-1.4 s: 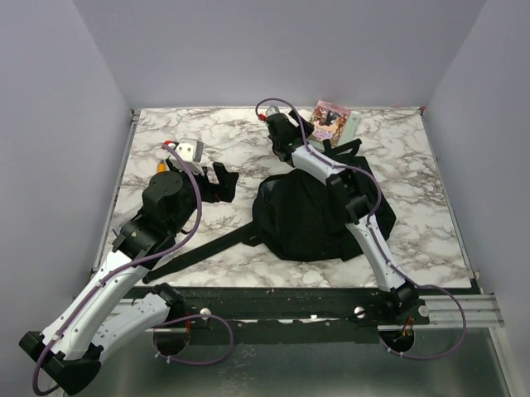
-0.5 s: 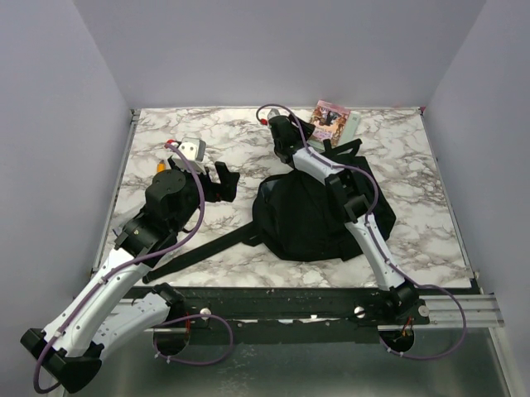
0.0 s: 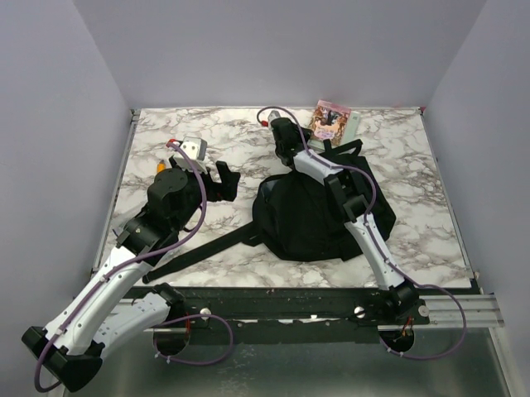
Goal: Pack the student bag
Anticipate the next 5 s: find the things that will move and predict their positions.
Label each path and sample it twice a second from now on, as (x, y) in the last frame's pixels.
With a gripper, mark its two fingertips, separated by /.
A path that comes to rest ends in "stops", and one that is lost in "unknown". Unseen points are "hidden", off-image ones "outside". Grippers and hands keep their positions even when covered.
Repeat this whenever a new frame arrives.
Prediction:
pink and yellow picture book: (329, 123) (317, 147) (306, 171) (295, 193) (286, 204) (270, 203) (244, 186) (219, 169) (225, 179) (240, 195) (265, 212)
robot's left gripper: (209, 168)/(238, 173) (211, 170)/(239, 173) (236, 170)/(257, 175) (246, 172)/(253, 185) (251, 187)/(252, 207) (259, 207)/(258, 210) (241, 192)/(241, 192) (211, 168)/(211, 168) (202, 181)/(202, 181) (219, 194)/(220, 194) (253, 215)/(253, 214)
robot's right gripper: (309, 133)/(310, 131) (323, 107)/(323, 107) (327, 124)/(327, 124) (318, 184)/(318, 184) (316, 199)/(316, 199) (310, 196)/(310, 196) (310, 180)/(325, 177) (298, 206)/(319, 206) (275, 227)/(290, 221) (305, 199)/(305, 199) (310, 192)/(310, 192)

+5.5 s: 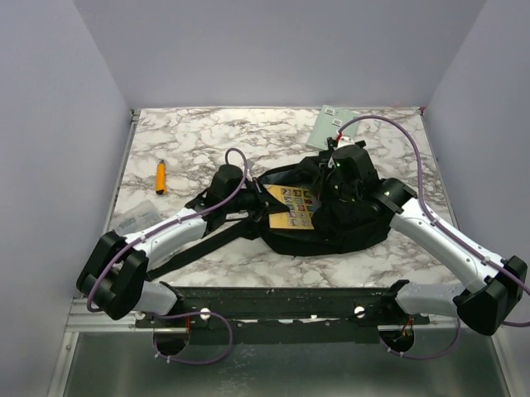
pink and yellow picture book: (298, 208) (318, 204) (325, 203) (329, 204) (333, 204) hidden hidden hidden hidden hidden hidden
black backpack: (324, 206) (325, 206) (325, 206) (325, 206) (325, 208) (323, 214) (321, 220) (320, 222) (320, 222) (328, 222) (328, 222)
robot's left gripper: (288, 208)/(288, 208) (321, 201)/(322, 200) (310, 213)/(323, 205) (300, 216)/(314, 210) (304, 210)/(321, 205) (263, 206)/(282, 207) (220, 174)/(247, 179) (226, 169)/(253, 176) (224, 174)/(251, 184) (231, 175)/(258, 187) (250, 181)/(273, 190)
robot's right gripper: (310, 190)/(310, 190) (312, 192)/(312, 192) (315, 194)/(315, 194) (315, 194)/(315, 194) (315, 194)/(315, 194) (304, 201)/(304, 201) (285, 251)/(288, 251) (288, 162)/(312, 167) (309, 163)/(328, 167) (326, 151)/(348, 159) (358, 116)/(375, 130)

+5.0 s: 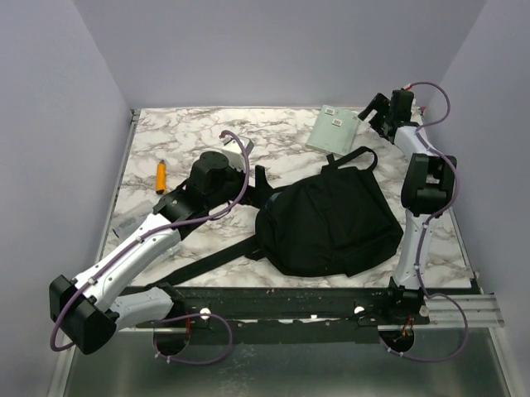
pale green notebook: (333, 131) (333, 131) (328, 131) (313, 137) (304, 141) (297, 142) (292, 147) (290, 152) stops
robot's left gripper: (249, 182)/(273, 190) (262, 164)/(284, 164) (267, 149)/(284, 142) (272, 147)/(288, 139) (278, 149)/(292, 138) (275, 152)/(289, 140) (262, 140)/(281, 135) (260, 153)/(280, 148) (262, 165)/(280, 150) (266, 172)/(280, 154) (265, 167)/(278, 149)
robot's right gripper: (358, 117)/(375, 130) (357, 113)/(364, 123) (344, 119)/(348, 124) (319, 130)/(327, 135) (319, 138)/(326, 144) (315, 146)/(316, 146) (309, 154)/(309, 154) (307, 141)/(307, 141) (313, 133)/(325, 139) (311, 140)/(322, 145) (314, 144)/(320, 148)

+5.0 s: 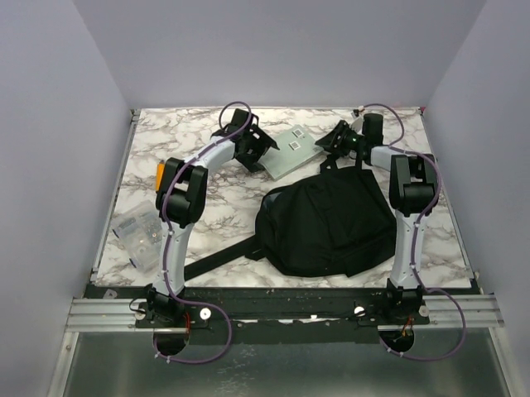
pale green notebook: (288, 152) (285, 147) (284, 162) (293, 180) (302, 187) (308, 191) (309, 193) (311, 191) (307, 186) (296, 175) (285, 165)
robot's left gripper: (265, 167)/(278, 149) (260, 168)/(275, 153) (258, 171)/(274, 159) (271, 168)/(287, 158) (280, 172)/(295, 163) (285, 177)/(300, 167) (285, 177)/(301, 168) (285, 177)/(300, 168) (262, 153)/(284, 148) (237, 157)/(257, 154) (259, 162)/(260, 158)
robot's right gripper: (314, 144)/(320, 149) (310, 136)/(314, 140) (305, 163)/(309, 168) (301, 195)/(307, 202) (307, 202)/(318, 214) (316, 206)/(329, 218) (320, 206)/(334, 219) (321, 208)/(324, 214) (326, 190)/(327, 192) (318, 171)/(319, 172) (315, 179)/(315, 179)

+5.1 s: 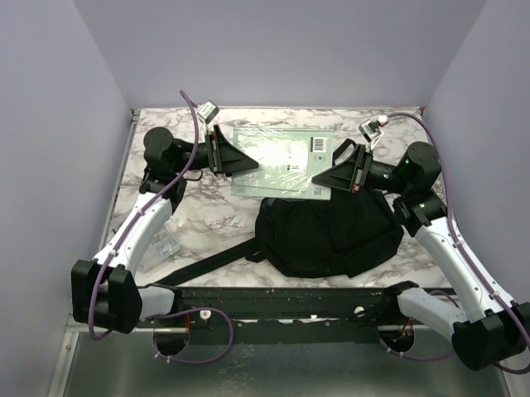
pale green notebook: (282, 163) (277, 171) (258, 170) (217, 171) (213, 181) (219, 186) (254, 209) (285, 206) (323, 208) (342, 210) (338, 214)
black backpack: (328, 222) (328, 222) (328, 222) (328, 222) (328, 222) (326, 222) (330, 218) (331, 216) (340, 213) (346, 211) (349, 211)
robot's left gripper: (258, 165)/(258, 162) (254, 186)/(254, 185) (245, 183)/(245, 182) (210, 186)/(214, 184) (207, 192)/(211, 190) (212, 197)/(217, 196) (242, 219)/(246, 218) (271, 215)/(274, 213) (317, 219)/(321, 216) (336, 217)/(339, 214) (322, 229)/(334, 221)
robot's right gripper: (314, 179)/(314, 179) (311, 184)/(311, 184) (315, 175)/(329, 178) (290, 219)/(311, 217) (274, 240)/(283, 236) (292, 225)/(292, 225) (317, 194)/(317, 194) (318, 189)/(318, 189) (320, 187)/(320, 187) (328, 186)/(328, 186) (331, 189)/(331, 189)

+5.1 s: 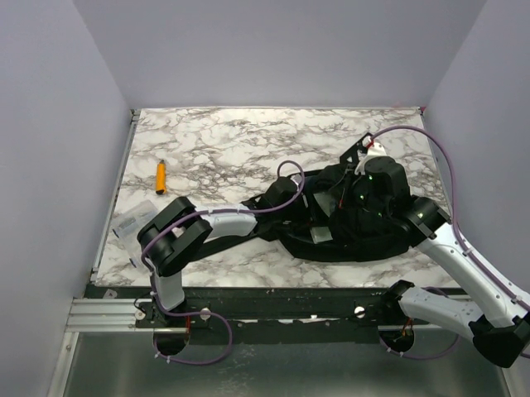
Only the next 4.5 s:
pale green notebook: (337, 214) (353, 210) (353, 212) (352, 214) (356, 213) (361, 210) hidden hidden hidden hidden
robot's left gripper: (320, 230)/(332, 222) (348, 212)/(352, 210) (323, 222)/(330, 219) (319, 218)/(331, 213) (326, 213)/(337, 207) (342, 208)/(354, 203) (289, 212)/(303, 210) (280, 216)/(294, 221) (304, 234)/(318, 245) (313, 240)/(326, 252)
robot's right gripper: (332, 190)/(332, 190) (333, 191)/(333, 191) (336, 192)/(336, 192) (336, 192)/(336, 192) (332, 194)/(332, 194) (329, 194)/(329, 194) (316, 192)/(316, 192) (293, 203)/(313, 204) (333, 237)/(349, 241) (336, 243)/(347, 247)

